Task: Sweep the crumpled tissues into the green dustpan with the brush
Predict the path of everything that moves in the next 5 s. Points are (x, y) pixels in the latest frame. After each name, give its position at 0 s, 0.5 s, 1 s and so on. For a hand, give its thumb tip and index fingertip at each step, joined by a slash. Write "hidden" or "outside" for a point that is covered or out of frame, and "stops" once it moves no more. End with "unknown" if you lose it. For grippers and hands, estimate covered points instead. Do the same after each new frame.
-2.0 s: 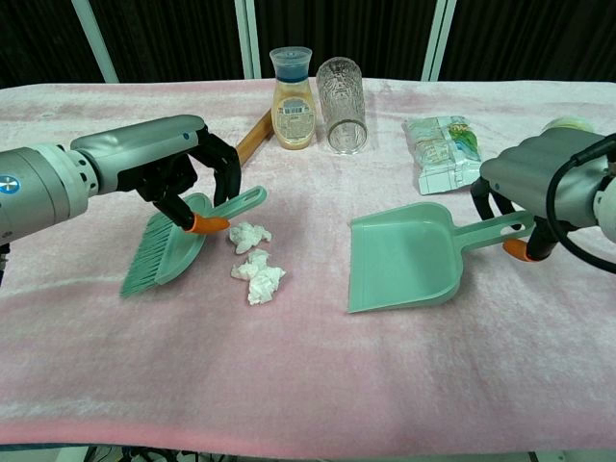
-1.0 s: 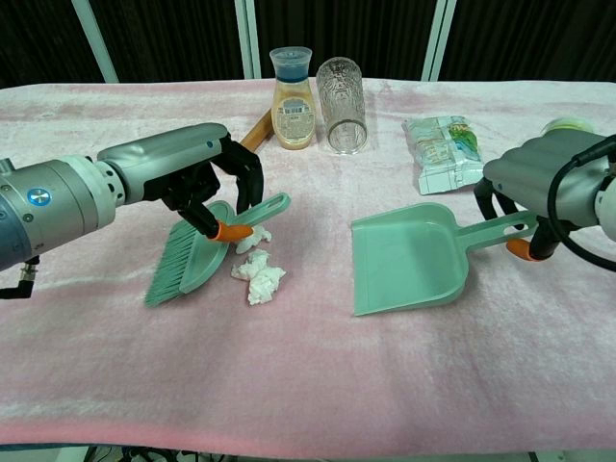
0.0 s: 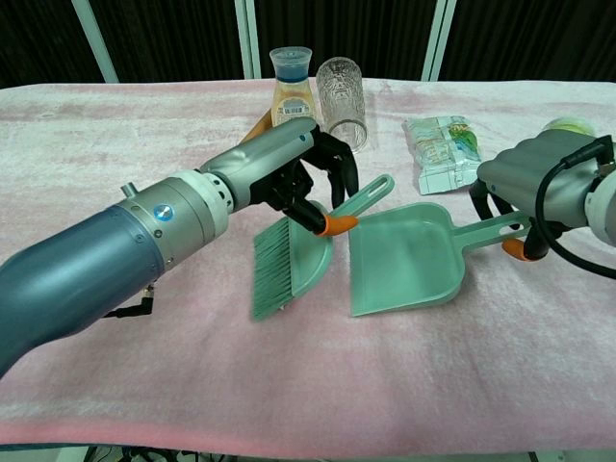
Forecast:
green hand brush: (305, 245) (354, 218) (343, 188) (307, 213) (322, 224) (394, 220) (417, 180) (369, 169) (351, 181) (346, 204) (341, 241)
green dustpan: (419, 256) (415, 250) (411, 248) (407, 248) (402, 247) (401, 245) (407, 242) (411, 238) (440, 238) (456, 249) (457, 253)
crumpled white tissue: (280, 236) (304, 231) (300, 232) (300, 232) (310, 231) (352, 218) (376, 212) (372, 235) (391, 231) (403, 241) (403, 244)
crumpled white tissue: (283, 263) (314, 254) (315, 255) (320, 257) (324, 258) (377, 258) (390, 257) (391, 254) (403, 261) (412, 274) (411, 277)
crumpled white tissue: (285, 290) (322, 278) (322, 273) (326, 301) (324, 306) (331, 310) stops
left robot hand: (357, 221)/(353, 196) (407, 189)/(402, 165) (392, 155)/(387, 132) (354, 185)/(351, 163) (370, 198)/(367, 176) (448, 188)/(441, 165) (473, 143)/(464, 119) (417, 132)/(410, 108) (397, 144)/(392, 120) (393, 169)/(389, 145) (388, 205)/(383, 181)
right robot hand: (502, 244)/(487, 219) (497, 237)/(482, 214) (493, 238)/(478, 214) (488, 241)/(474, 217) (483, 242)/(470, 218) (482, 239)/(469, 215) (488, 235)/(475, 211) (494, 229)/(480, 206) (524, 224)/(507, 202) (540, 234)/(521, 212) (541, 238)/(521, 216)

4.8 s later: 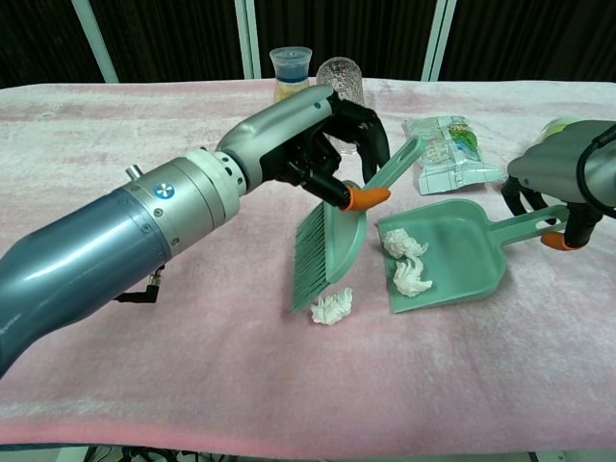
green hand brush: (342, 228) (339, 260) (358, 263) (403, 222) (414, 164) (372, 210) (363, 231) (401, 237) (429, 215) (389, 178) (320, 150)
green dustpan: (457, 252) (457, 253) (456, 253) (455, 249) (453, 246) (449, 247) (447, 249) (444, 251) (444, 249) (441, 250) (432, 255)
crumpled white tissue: (403, 244) (403, 244) (403, 244) (404, 242) (403, 240) (400, 241) (398, 241) (406, 237) (417, 228) (417, 226) (411, 230)
crumpled white tissue: (331, 306) (332, 307) (342, 301) (378, 285) (362, 255) (359, 255) (359, 255) (379, 251) (395, 243) (391, 240) (382, 244)
left robot hand: (389, 193)/(384, 169) (388, 222)/(381, 198) (415, 228)/(406, 204) (454, 181)/(441, 160) (464, 118)/(450, 97) (421, 174)/(411, 150) (412, 197)/(403, 174) (456, 204)/(447, 180) (486, 180)/(476, 156) (442, 141)/(433, 117) (367, 117)/(362, 92)
right robot hand: (541, 238)/(521, 216) (541, 239)/(521, 217) (539, 238)/(519, 216) (538, 235)/(518, 213) (535, 232)/(517, 210) (533, 235)/(515, 213) (530, 239)/(512, 216) (528, 242)/(510, 219) (528, 241)/(511, 218) (525, 245)/(508, 222) (517, 255)/(501, 231)

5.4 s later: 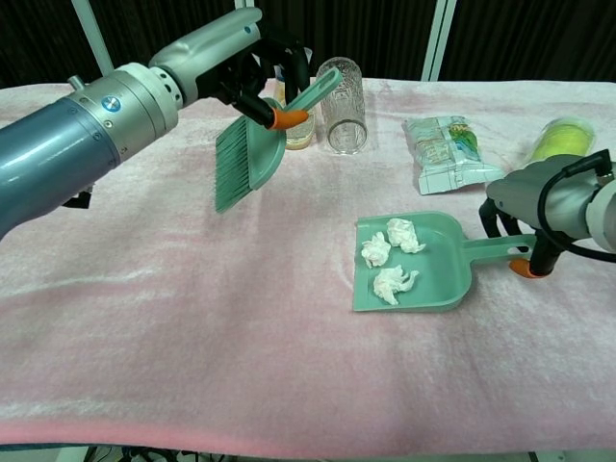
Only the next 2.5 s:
green hand brush: (262, 142) (237, 127) (184, 152) (153, 190) (171, 210) (171, 210)
green dustpan: (425, 262) (430, 275) stops
crumpled white tissue: (405, 236) (402, 250) stops
crumpled white tissue: (394, 285) (408, 301) stops
crumpled white tissue: (375, 250) (380, 268) stops
left robot hand: (307, 115)/(304, 90) (280, 100)/(276, 77) (232, 139)/(235, 115) (176, 187)/(197, 148) (137, 195)/(180, 121) (26, 177)/(67, 102)
right robot hand: (510, 264)/(495, 239) (518, 271)/(483, 228) (529, 268)/(478, 198) (544, 253)/(489, 178) (567, 229)/(509, 144) outside

